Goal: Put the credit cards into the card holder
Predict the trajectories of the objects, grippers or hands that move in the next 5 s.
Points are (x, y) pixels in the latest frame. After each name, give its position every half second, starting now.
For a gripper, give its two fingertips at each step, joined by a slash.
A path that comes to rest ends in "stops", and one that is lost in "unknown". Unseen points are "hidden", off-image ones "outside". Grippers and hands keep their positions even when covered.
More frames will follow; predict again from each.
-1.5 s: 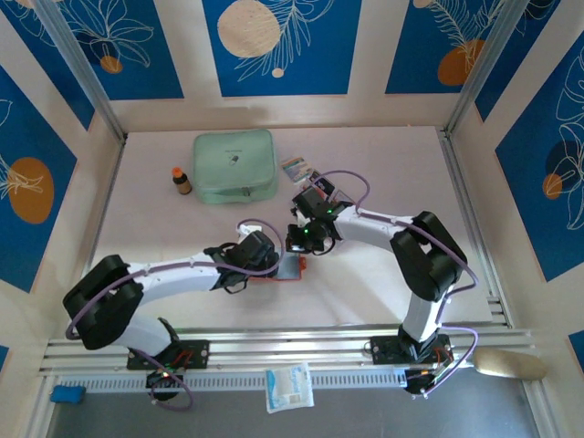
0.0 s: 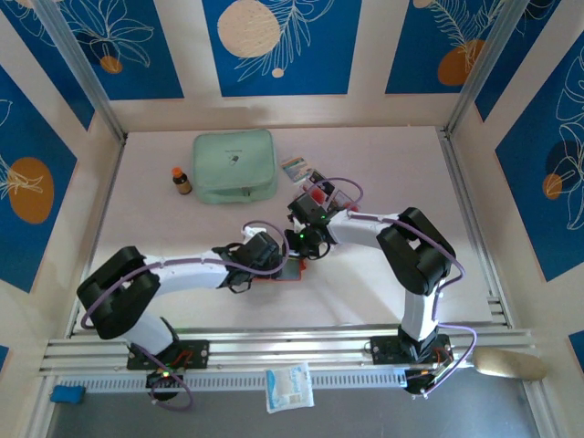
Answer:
yellow credit card: (295, 255) (295, 257) (296, 259) (297, 261) (295, 261) (288, 258) (274, 254) (268, 255) (268, 255) hidden hidden
robot's left gripper: (247, 261)/(274, 263) (248, 262)/(273, 264) (248, 262)/(273, 264) (247, 263)/(273, 264) (246, 263)/(272, 264) (245, 261)/(272, 262) (229, 253)/(258, 252) (221, 258)/(250, 256) (225, 263)/(254, 263) (225, 266)/(254, 266) (223, 268)/(252, 268)
robot's right gripper: (286, 256)/(287, 256) (288, 257)/(291, 258) (286, 256)/(296, 258) (285, 256)/(296, 258) (283, 257)/(293, 259) (276, 253)/(286, 256) (257, 246)/(269, 250) (251, 252)/(264, 256) (251, 251)/(263, 255) (276, 223)/(288, 227) (325, 223)/(337, 222)

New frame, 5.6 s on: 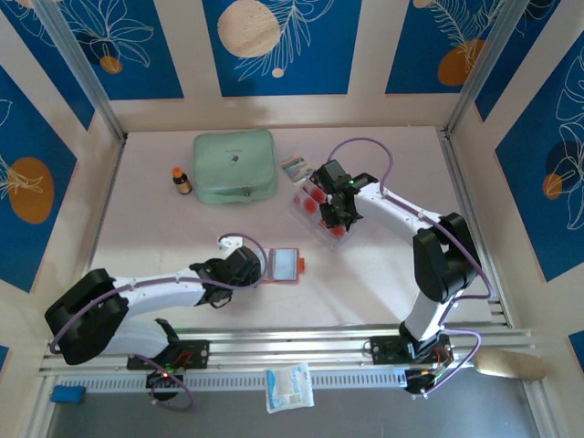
white credit card with red circles: (335, 229) (334, 230) (332, 230) (311, 225) (291, 235) (280, 250) (278, 252) (276, 254) (275, 257) (274, 261) (274, 263)
robot's left gripper: (223, 268)/(252, 268) (223, 268)/(252, 268) (223, 267)/(252, 267) (231, 253)/(260, 253) (226, 258)/(255, 259) (221, 265)/(250, 266) stops
robot's right gripper: (333, 221)/(343, 218) (333, 222)/(337, 221) (331, 219)/(331, 219) (316, 202)/(316, 202) (285, 245)/(286, 245) (285, 251)/(285, 251) (284, 248)/(285, 248) (283, 251)/(283, 251) (282, 253)/(283, 253) (281, 258)/(281, 258) (281, 262)/(282, 262)

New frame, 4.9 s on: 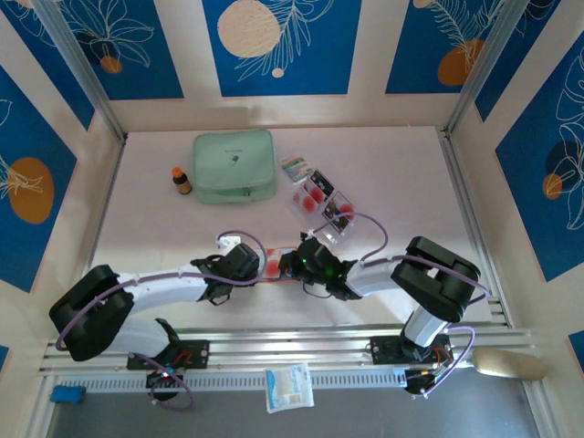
white credit card with red circles: (274, 263) (274, 265) (272, 265) (266, 265) (262, 266) (259, 266) stops
robot's left gripper: (219, 268)/(248, 268) (219, 268)/(248, 268) (219, 268)/(248, 268) (218, 268)/(247, 268) (209, 261)/(238, 258) (208, 270)/(237, 267) (208, 269)/(237, 265) (205, 266)/(234, 261) (205, 271)/(234, 267) (205, 270)/(234, 267) (203, 265)/(234, 262)
robot's right gripper: (282, 261)/(282, 261) (283, 264)/(283, 264) (280, 264)/(281, 264) (270, 263)/(274, 264) (277, 258)/(280, 259) (271, 261)/(272, 261) (263, 263)/(263, 263) (263, 260)/(263, 260) (264, 266)/(265, 266) (262, 267)/(263, 267) (266, 254)/(267, 254)

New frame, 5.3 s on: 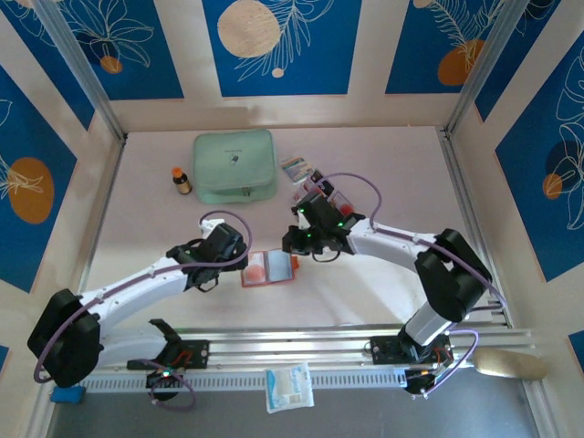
yellow credit card: hidden hidden (295, 251) (293, 253) (292, 255) (290, 258) (290, 258) (290, 259) (288, 259) stops
robot's left gripper: (205, 255)/(237, 252) (214, 255)/(246, 251) (231, 261)/(263, 257) (233, 265)/(265, 262) (235, 266)/(266, 263) (236, 266)/(268, 263) (235, 265)/(267, 262) (236, 264)/(268, 262) (236, 266)/(268, 265) (235, 269)/(264, 267) (234, 269)/(262, 267)
robot's right gripper: (285, 247)/(286, 247) (299, 253)/(304, 253) (283, 246)/(287, 246) (283, 254)/(286, 254) (278, 258)/(280, 258) (279, 252)/(281, 252) (282, 254)/(283, 254) (281, 258)/(281, 258) (277, 258)/(277, 258) (276, 252)/(279, 252) (277, 257)/(282, 258)

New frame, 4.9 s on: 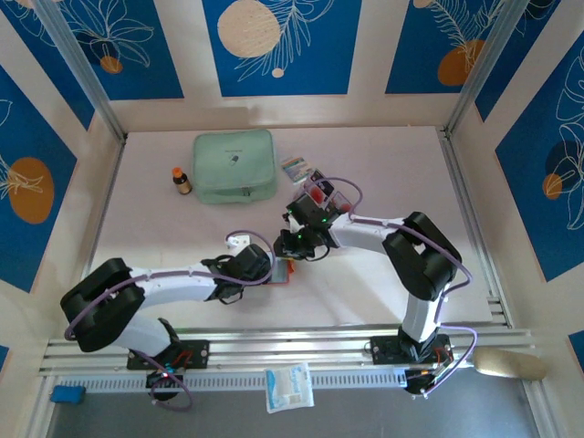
red card holder with clear sleeves: (264, 267) (261, 268) (257, 269) (251, 272) (247, 275) stops
yellow credit card: (286, 258) (282, 260) (277, 257) (268, 256) (257, 258) (251, 262) (249, 268) (246, 263) (239, 266) (237, 266) (260, 248)
robot's left gripper: (234, 269)/(262, 267) (234, 269)/(262, 267) (231, 267)/(260, 264) (225, 261)/(255, 257) (213, 260)/(244, 255) (204, 267)/(235, 262) (200, 271)/(231, 268) (196, 266)/(228, 262) (189, 268)/(221, 264) (182, 271)/(215, 268) (185, 256)/(216, 247)
robot's right gripper: (277, 254)/(282, 255) (273, 258)/(280, 259) (267, 254)/(273, 257) (255, 250)/(261, 252) (239, 252)/(245, 254) (232, 261)/(239, 263) (230, 267)/(242, 271) (225, 261)/(240, 265) (218, 263)/(232, 266) (212, 268)/(225, 272) (243, 240)/(254, 245)

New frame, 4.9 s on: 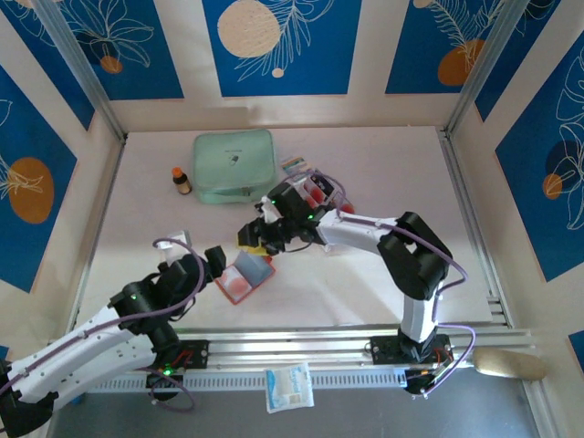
red card holder with clear sleeves: (245, 276) (245, 276) (245, 276) (251, 276) (257, 275) (264, 275) (265, 274) (267, 272) (271, 273) (278, 274) (283, 276)
yellow credit card: (254, 249) (283, 245) hidden hidden hidden hidden hidden hidden hidden hidden hidden
white credit card with red circles: (235, 284) (235, 284) (235, 284) (239, 282) (245, 281) (251, 279) (252, 278) (254, 276) hidden hidden hidden
robot's left gripper: (184, 258)/(215, 249) (187, 256)/(218, 247) (195, 258)/(227, 250) (208, 261)/(240, 255) (219, 263)/(250, 258) (224, 265)/(254, 257) (229, 269)/(258, 262) (235, 267)/(264, 261) (246, 256)/(273, 249) (259, 254)/(284, 246) (277, 253)/(303, 247)
robot's right gripper: (238, 246)/(249, 251) (262, 243)/(275, 245) (268, 253)/(278, 253) (291, 259)/(291, 259) (295, 255)/(303, 255) (284, 271)/(284, 271) (286, 274)/(286, 274) (285, 274)/(285, 274) (284, 274)/(285, 274) (296, 256)/(297, 256) (306, 269)/(306, 269)

